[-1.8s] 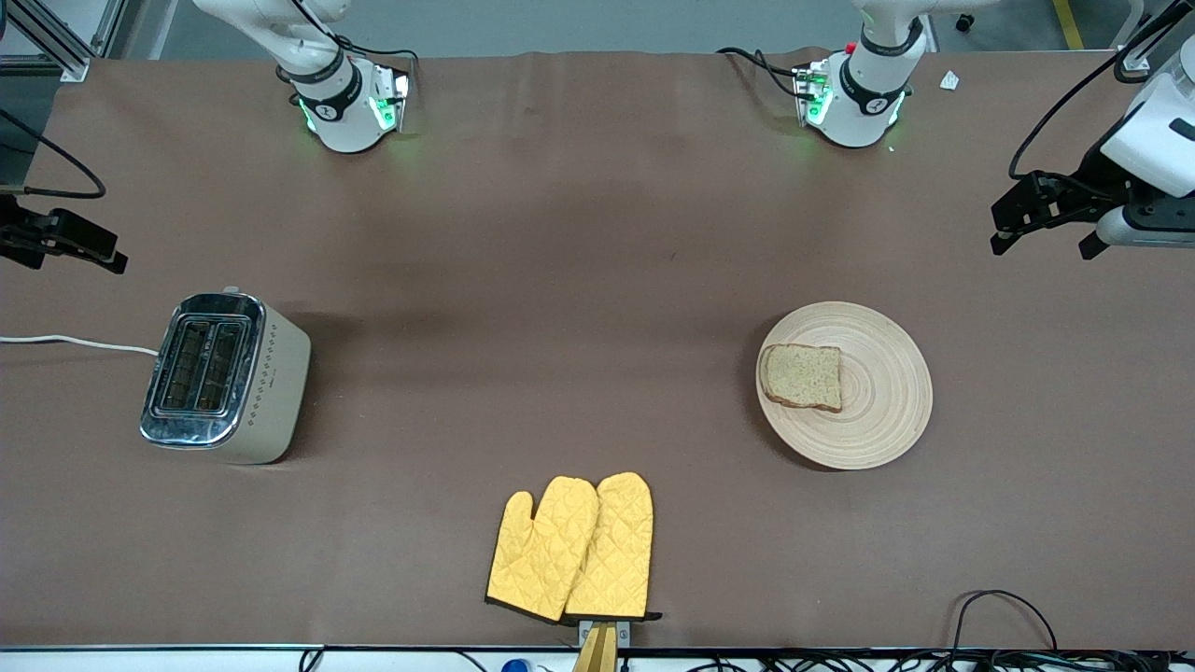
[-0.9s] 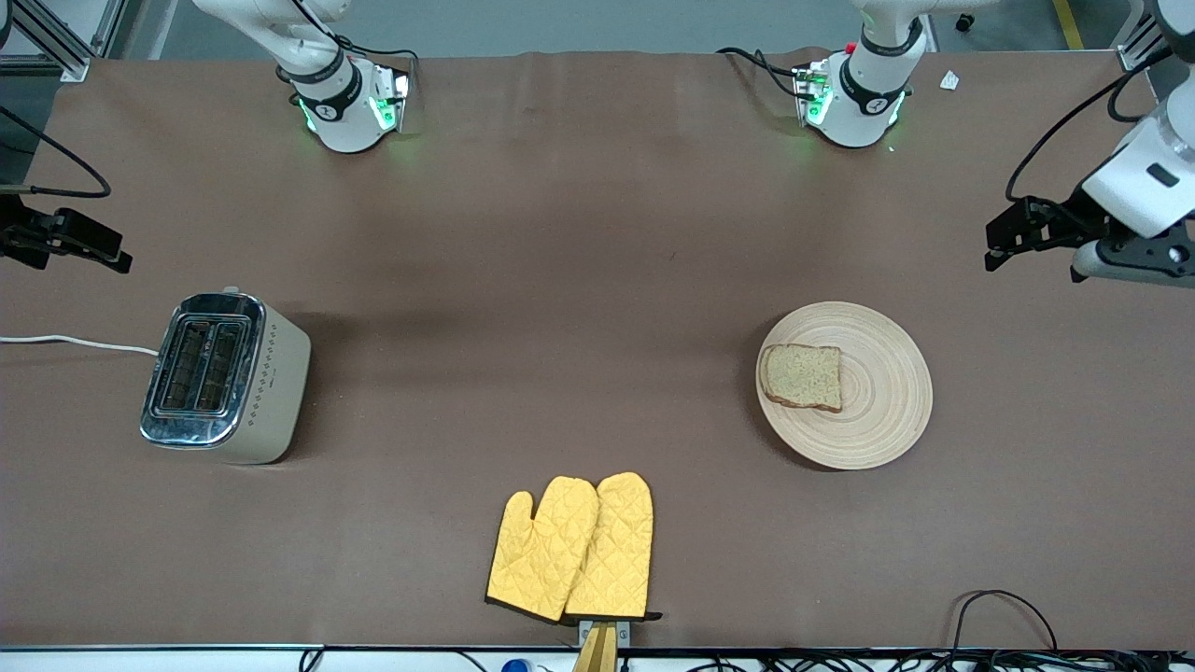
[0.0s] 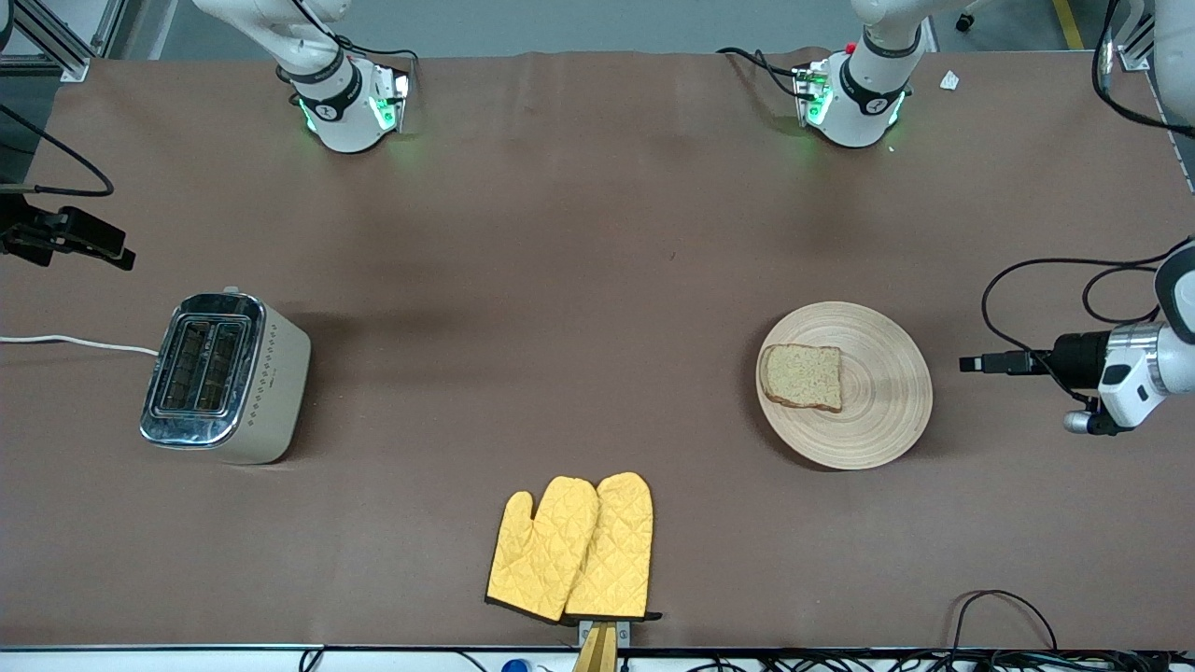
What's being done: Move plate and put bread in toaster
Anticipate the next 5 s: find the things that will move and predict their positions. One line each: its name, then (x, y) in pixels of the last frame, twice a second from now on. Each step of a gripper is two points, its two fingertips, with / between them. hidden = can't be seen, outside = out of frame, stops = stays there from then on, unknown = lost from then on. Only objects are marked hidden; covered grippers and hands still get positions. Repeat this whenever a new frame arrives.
round wooden plate: (844, 385) (844, 385) (841, 385) (799, 387) (757, 390) (689, 397) (574, 392) (502, 375) (478, 375) stops
slice of bread: (803, 377) (803, 377) (800, 377) (758, 379) (715, 381) (646, 389) (534, 387) (466, 371) (445, 370) stops
robot's left gripper: (961, 364)/(993, 364) (932, 381)/(951, 380) (916, 391)/(933, 392) (906, 392)/(911, 395) (873, 399)/(875, 401) (768, 409)/(771, 411) (621, 395)/(625, 396) (565, 381)/(569, 382) (538, 379)/(548, 381) (590, 417)/(619, 417) (740, 419)/(771, 425)
robot's right gripper: (53, 260)/(129, 263) (56, 258)/(133, 262) (58, 256)/(134, 259) (61, 256)/(137, 259) (61, 256)/(137, 259) (71, 258)/(147, 259) (83, 261)/(160, 260) (85, 259)/(161, 258) (131, 266)/(199, 264) (187, 316)/(248, 314) (306, 351)/(361, 353)

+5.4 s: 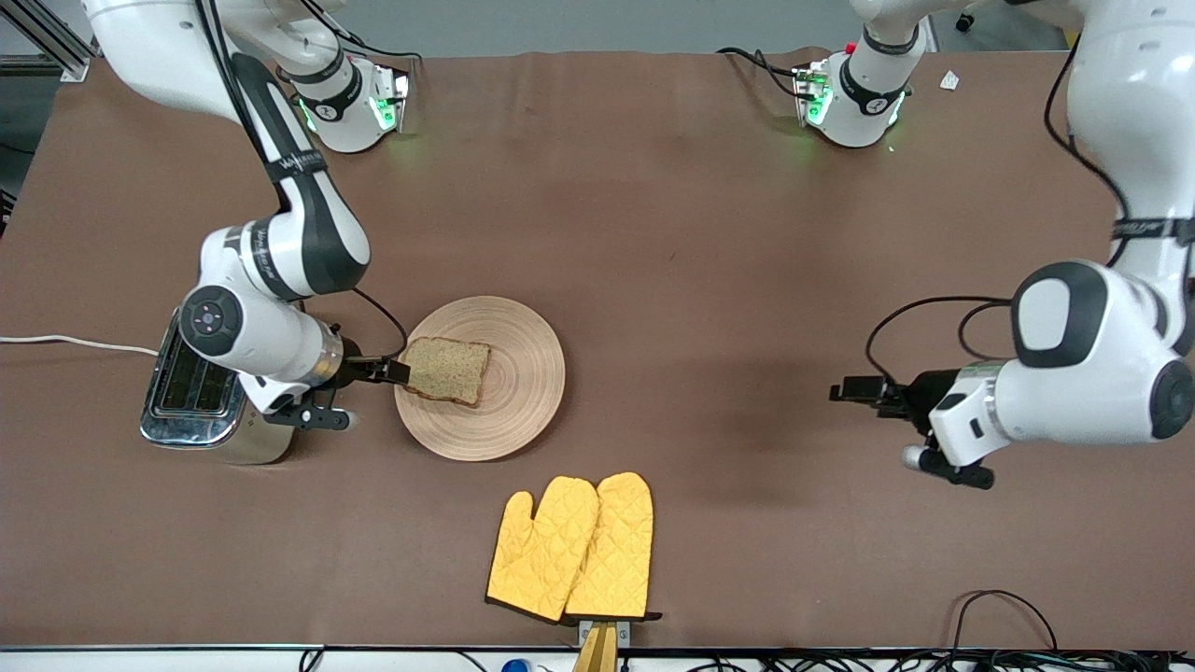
slice of bread: (446, 370) (446, 370) (446, 370) (446, 370) (446, 370) (446, 370) (446, 370) (434, 368) (379, 360) (324, 352) (247, 336)
robot's left gripper: (830, 395)/(874, 410) (922, 330)/(990, 353) (969, 280)/(1048, 299) (962, 274)/(1042, 293) (987, 269)/(1072, 275) (980, 262)/(1062, 266) (985, 255)/(1063, 258) stops
robot's right gripper: (351, 375)/(402, 379) (380, 366)/(429, 370) (379, 361)/(425, 366) (388, 362)/(416, 366) (390, 362)/(413, 366) (393, 362)/(413, 365) (402, 361)/(412, 363) (407, 363)/(408, 363) (380, 370)/(381, 371) (305, 348)/(307, 349) (229, 326)/(232, 327)

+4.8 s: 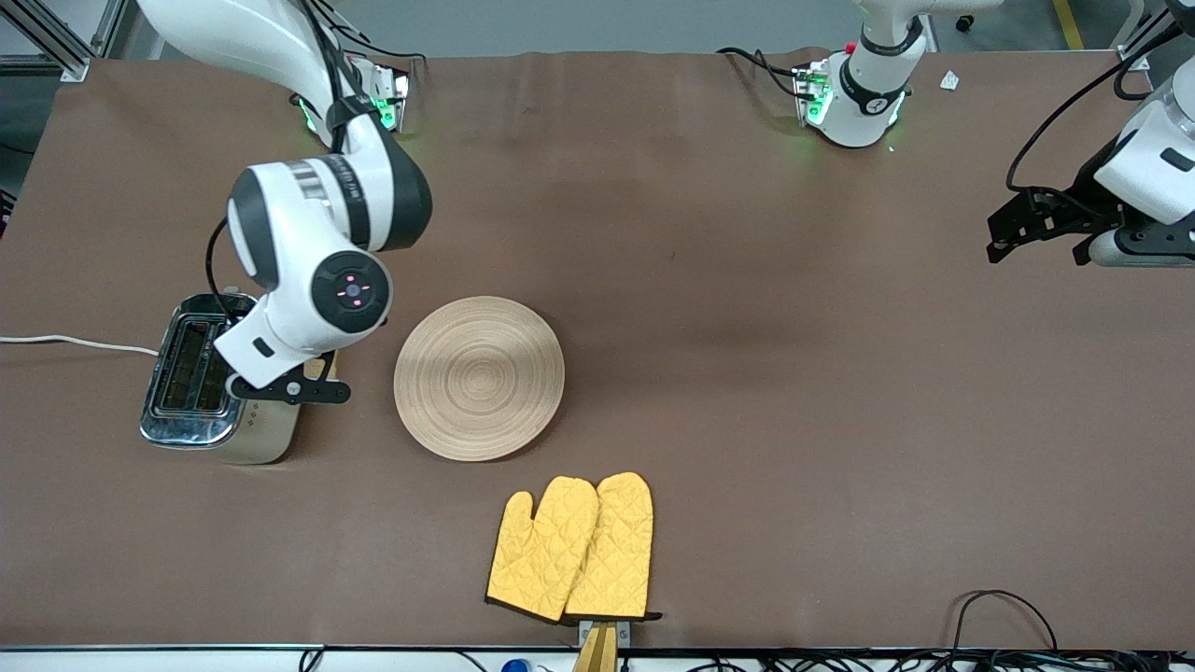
slice of bread: (295, 347) (192, 324) (152, 326) (162, 332) (168, 334) (175, 336) (192, 345) hidden hidden hidden hidden
robot's right gripper: (268, 334)/(270, 334) (168, 324)/(170, 324) (127, 326)/(130, 327) (144, 334)/(146, 335) (145, 336)/(147, 336) (155, 340)/(157, 340) (180, 339)/(182, 339) (183, 339)/(208, 342) (179, 327)/(249, 337) (176, 276)/(255, 292) (158, 287)/(234, 306)

